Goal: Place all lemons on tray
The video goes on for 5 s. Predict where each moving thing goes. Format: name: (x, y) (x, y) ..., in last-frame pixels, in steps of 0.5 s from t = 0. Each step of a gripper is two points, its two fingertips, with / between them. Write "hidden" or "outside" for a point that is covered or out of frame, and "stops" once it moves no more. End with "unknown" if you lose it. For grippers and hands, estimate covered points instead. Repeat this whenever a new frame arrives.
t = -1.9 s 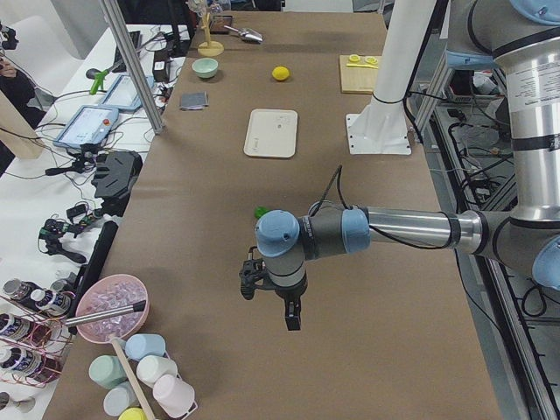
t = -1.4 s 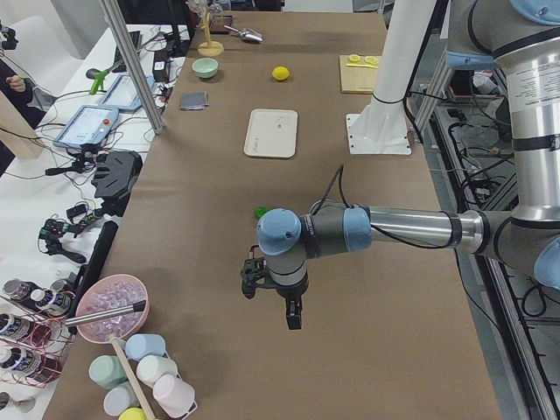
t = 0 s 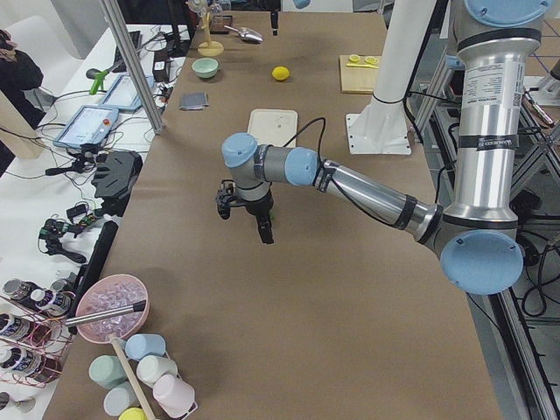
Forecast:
yellow lemon: (280, 73) (280, 73) (280, 73) (280, 73) (280, 73) (280, 73) (277, 76) (271, 82) (265, 87) (262, 94) (263, 102)
green lime: (263, 214) (263, 214) (263, 214) (263, 214) (263, 214) (263, 214) (263, 211) (263, 205) (263, 199) (265, 192) (265, 184)
robot's left gripper: (270, 244)/(268, 220) (275, 222)/(270, 202) (269, 213)/(265, 194) (265, 211)/(265, 193) (263, 222)/(266, 203) (263, 224)/(266, 206) (265, 222)/(267, 208) (267, 219)/(268, 209) (263, 210)/(263, 198) (268, 196)/(268, 185) (271, 192)/(270, 181)
robot's right gripper: (275, 33)/(276, 27) (281, 57)/(281, 50) (281, 64)/(280, 56) (278, 69)/(278, 61) (278, 74)/(277, 66) (279, 76)/(279, 68) (281, 78)/(280, 71) (278, 77)/(277, 71) (268, 86)/(266, 81) (261, 97)/(260, 92) (263, 109)/(264, 103)

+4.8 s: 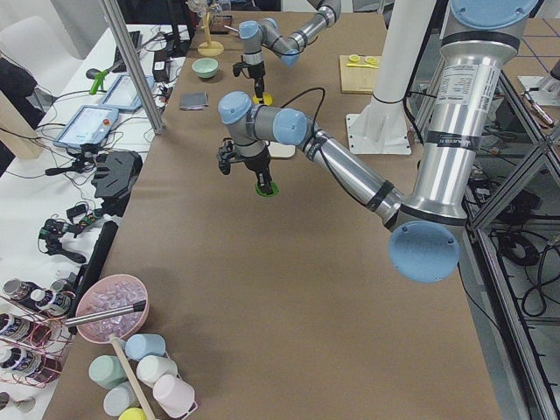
yellow lemon: (262, 100) (264, 105) (266, 110) stops
green lime: (266, 188) (264, 179) (262, 171) (261, 162) (263, 151) (264, 142) (263, 137) (263, 135) (264, 136) (266, 138) (268, 139)
robot's left gripper: (270, 193)/(269, 182) (271, 191)/(270, 180) (264, 178)/(263, 167) (266, 167)/(265, 157) (266, 154)/(264, 145) (272, 144)/(269, 136) (270, 138)/(268, 131) (266, 137)/(264, 131) (269, 140)/(267, 133) (274, 142)/(271, 134) (276, 139)/(271, 126)
robot's right gripper: (261, 104)/(262, 98) (265, 113)/(267, 107) (266, 116)/(268, 109) (256, 105)/(259, 97) (251, 83)/(253, 77) (268, 61)/(265, 57) (276, 45)/(269, 41) (273, 29)/(270, 23) (273, 13)/(272, 6) (276, 4)/outside (278, 6)/outside

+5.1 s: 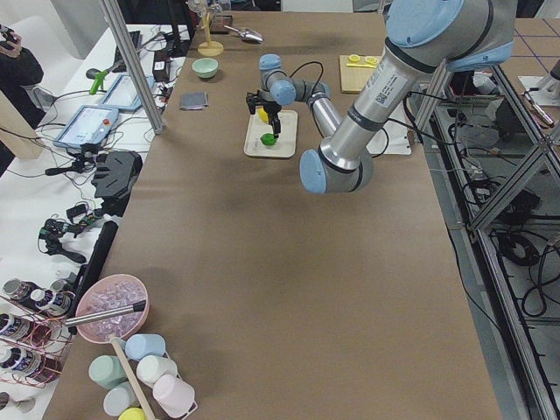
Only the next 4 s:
robot's left gripper: (276, 139)/(272, 126) (272, 148)/(271, 134) (259, 176)/(262, 160) (258, 216)/(262, 196) (274, 267)/(276, 241) (287, 312)/(284, 282) (276, 337)/(271, 304) (265, 336)/(263, 302) (262, 328)/(262, 295)

